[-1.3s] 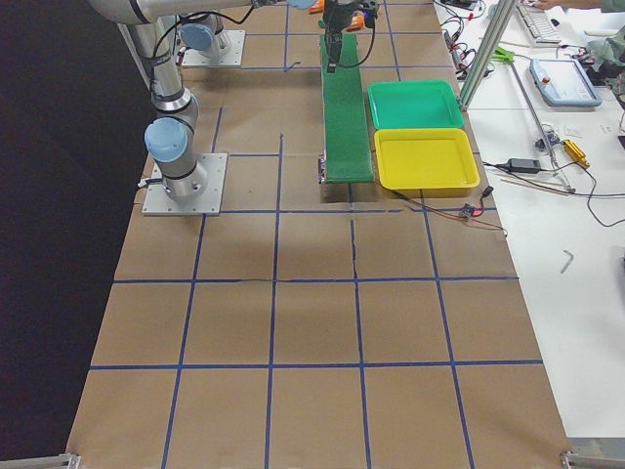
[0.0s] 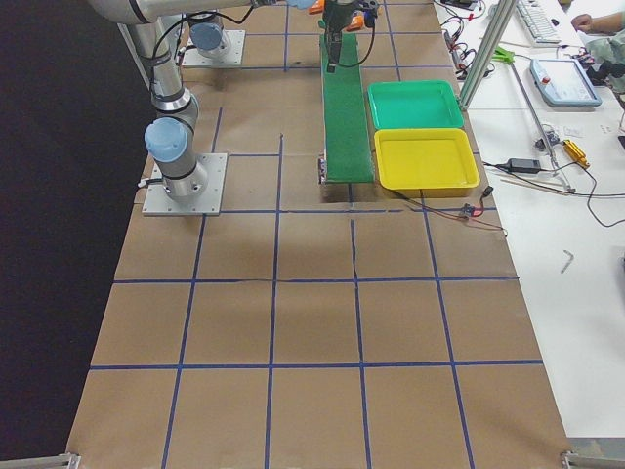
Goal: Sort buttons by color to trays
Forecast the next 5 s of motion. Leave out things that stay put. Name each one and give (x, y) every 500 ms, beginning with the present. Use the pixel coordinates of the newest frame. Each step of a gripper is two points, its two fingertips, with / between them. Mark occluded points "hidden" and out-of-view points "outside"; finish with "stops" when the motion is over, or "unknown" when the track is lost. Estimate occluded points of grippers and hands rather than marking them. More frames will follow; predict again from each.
orange cylinder: (317, 8) (317, 8) (317, 8) (317, 8) (317, 8) (317, 8) hidden hidden hidden hidden (346, 34)
robot's left gripper: outside outside outside outside outside/(323, 5) (319, 2)/(319, 12) (315, 4)/(315, 13) (321, 3)/(320, 8) (338, 3)/(333, 8) (348, 18)/(339, 22) (349, 34)/(338, 35)

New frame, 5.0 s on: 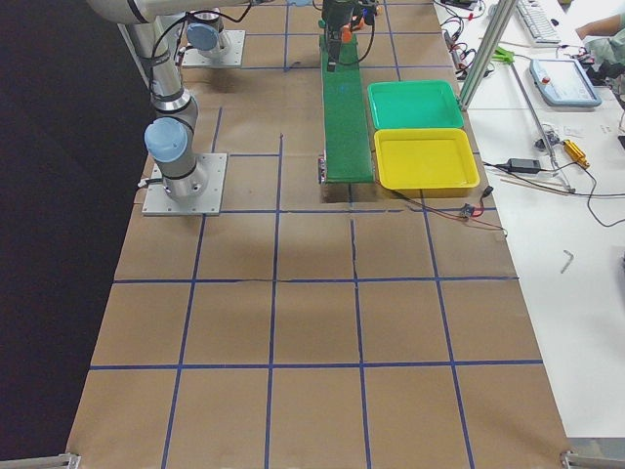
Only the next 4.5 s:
orange cylinder: (346, 34) (345, 43) (344, 52) (343, 60) (344, 67) (344, 74) (345, 82) (345, 89) (346, 95) (347, 108)
robot's left gripper: (349, 35)/(338, 35) (346, 41)/(334, 41) (351, 33)/(331, 34) (352, 10)/(334, 16) (357, 5)/(346, 16) (358, 10)/(355, 24) (353, 18)/(354, 30) (353, 23)/(353, 32) (357, 17)/(356, 25) (358, 11)/(352, 18)
robot's right gripper: (330, 53)/(330, 71) (323, 52)/(335, 71) (312, 57)/(334, 72) (308, 64)/(335, 73) stops

